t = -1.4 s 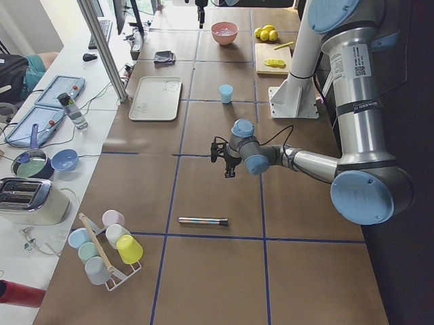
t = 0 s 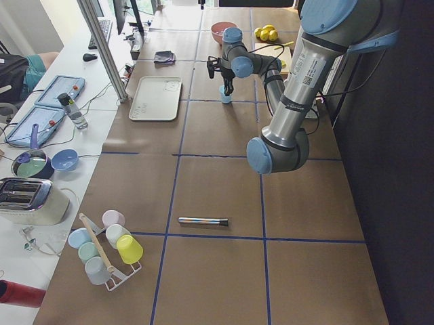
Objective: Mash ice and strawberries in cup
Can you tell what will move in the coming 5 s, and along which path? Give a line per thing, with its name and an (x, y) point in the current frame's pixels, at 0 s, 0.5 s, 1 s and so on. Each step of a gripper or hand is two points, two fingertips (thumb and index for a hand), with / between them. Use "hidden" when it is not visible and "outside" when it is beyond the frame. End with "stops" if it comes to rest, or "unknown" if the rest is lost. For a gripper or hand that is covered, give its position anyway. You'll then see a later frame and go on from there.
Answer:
robot's left gripper: (227, 96)/(226, 91) (226, 90)/(225, 86) (225, 88)/(224, 84) (225, 89)/(224, 85) (226, 90)/(224, 82) (226, 91)/(223, 78) (221, 106)/(221, 93) (213, 135)/(216, 121) (204, 167)/(208, 152) (198, 197)/(202, 180) (195, 214)/(199, 196)
robot's right gripper: (203, 10)/(200, 5) (208, 7)/(205, 3) (209, 7)/(206, 3) (209, 7)/(206, 3) (209, 7)/(206, 3) (209, 7)/(206, 3) (210, 8)/(208, 3) (211, 6)/(209, 1) (209, 3)/outside stops

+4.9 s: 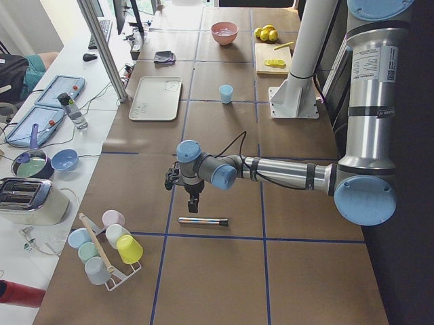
steel muddler with black tip: (203, 221) (203, 221) (203, 221) (203, 221) (203, 221) (203, 221) (203, 221) (203, 220) (203, 220) (203, 219) (193, 194)
robot's left gripper: (196, 211)/(200, 193) (193, 221)/(196, 202) (191, 228)/(194, 209) (190, 230)/(192, 211) (190, 230)/(192, 211) (190, 230)/(192, 211) (190, 232)/(193, 213) (190, 231)/(192, 213) (189, 230)/(192, 213) (190, 224)/(191, 218) (186, 204)/(187, 199)

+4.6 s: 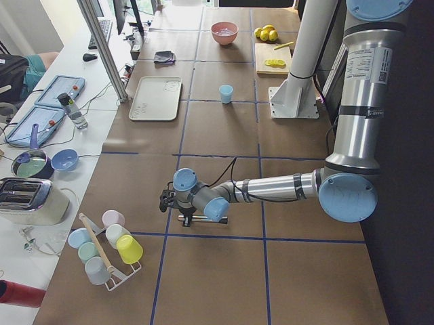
steel muddler with black tip: (203, 219) (191, 188) (180, 157) (180, 129) (183, 102) (191, 86) (202, 79) (213, 73) (219, 70) (220, 72) (221, 74)
robot's left gripper: (190, 222)/(191, 216) (183, 197)/(185, 192) (167, 159)/(170, 154) (157, 118)/(161, 114) (165, 90)/(169, 86) (188, 73)/(191, 69) (209, 65)/(212, 61) (212, 61)/(216, 58) (212, 62)/(216, 59) (211, 62)/(215, 59) (213, 67)/(217, 64)

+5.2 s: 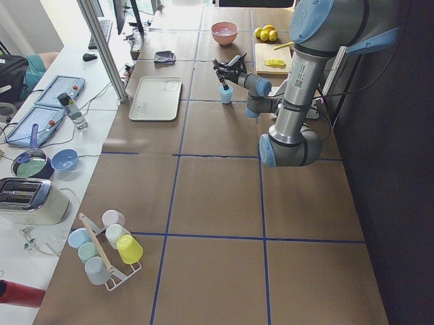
steel muddler with black tip: (221, 75) (221, 76) (222, 77) (222, 78) (222, 78) (222, 79) (222, 79) (222, 79) (219, 75) (212, 68) (205, 69)
robot's left gripper: (214, 67)/(217, 64) (215, 68)/(218, 65) (215, 69)/(218, 66) (215, 69)/(218, 66) (215, 70)/(219, 67) (216, 71)/(220, 67) (216, 71)/(219, 68) (216, 71)/(219, 68) (215, 68)/(218, 65) (209, 54)/(213, 50) (194, 59)/(197, 55)

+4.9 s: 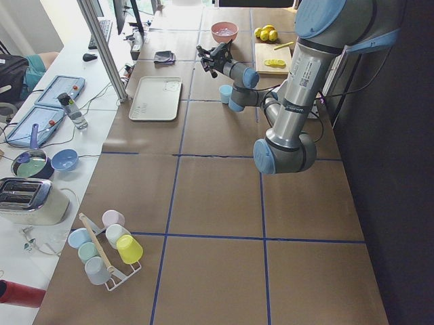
steel muddler with black tip: (207, 62) (200, 92) (193, 123) (195, 156) (207, 190) (209, 206) (209, 218) (212, 225) (213, 229) stops
robot's left gripper: (198, 55)/(202, 51) (179, 80)/(182, 75) (169, 120)/(170, 114) (187, 157)/(187, 151) (196, 192)/(196, 186) (197, 212)/(198, 206) (196, 221)/(197, 215) (199, 231)/(200, 225) (198, 236)/(201, 217) (195, 228)/(198, 207) (186, 232)/(192, 210)

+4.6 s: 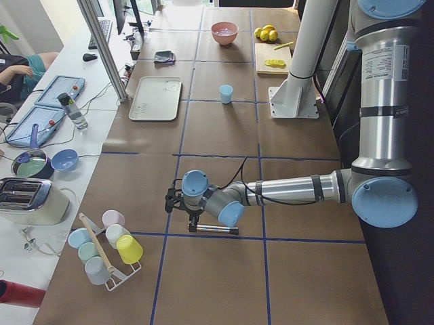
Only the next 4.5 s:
person's hand: (32, 70)/(35, 74) (34, 73)/(37, 77) (36, 76)/(39, 80) stops
robot's left gripper: (194, 227)/(197, 206) (184, 233)/(191, 211) (187, 236)/(192, 212) (189, 236)/(193, 211) (188, 238)/(191, 213) stops

